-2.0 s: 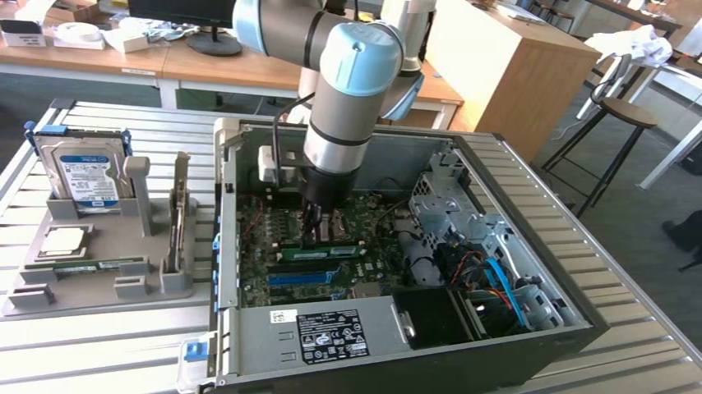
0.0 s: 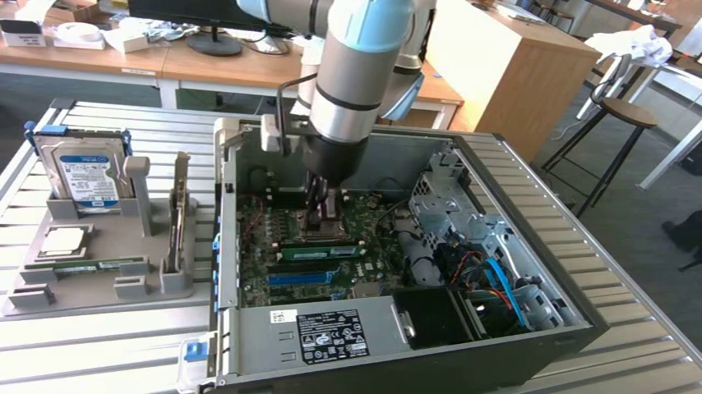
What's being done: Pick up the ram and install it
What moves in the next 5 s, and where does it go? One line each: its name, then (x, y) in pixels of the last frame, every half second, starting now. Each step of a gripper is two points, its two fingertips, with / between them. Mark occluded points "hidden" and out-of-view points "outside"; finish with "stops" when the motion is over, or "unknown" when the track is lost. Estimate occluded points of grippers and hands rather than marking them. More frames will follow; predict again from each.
gripper: (311, 228)/(311, 228) (312, 223)/(312, 223) (313, 218)/(313, 218) (314, 212)/(314, 212) (315, 208)/(315, 208) (316, 203)/(316, 204) (317, 199)/(317, 199) (318, 196)/(318, 196) (318, 192)/(318, 192) (319, 189)/(319, 190) (320, 187)/(320, 187)

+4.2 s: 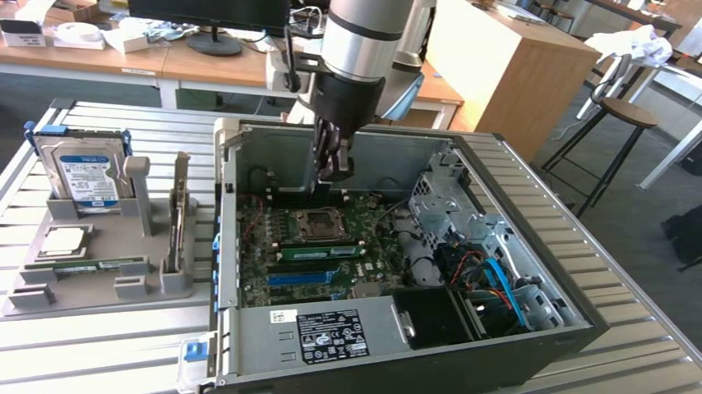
gripper: (319, 191)/(319, 191) (319, 188)/(319, 189) (320, 185)/(320, 186) (320, 184)/(320, 185) (321, 184)/(321, 185) (325, 185)/(325, 185) (332, 185)/(332, 185) (340, 185)/(340, 185) (346, 185)/(346, 185) stops

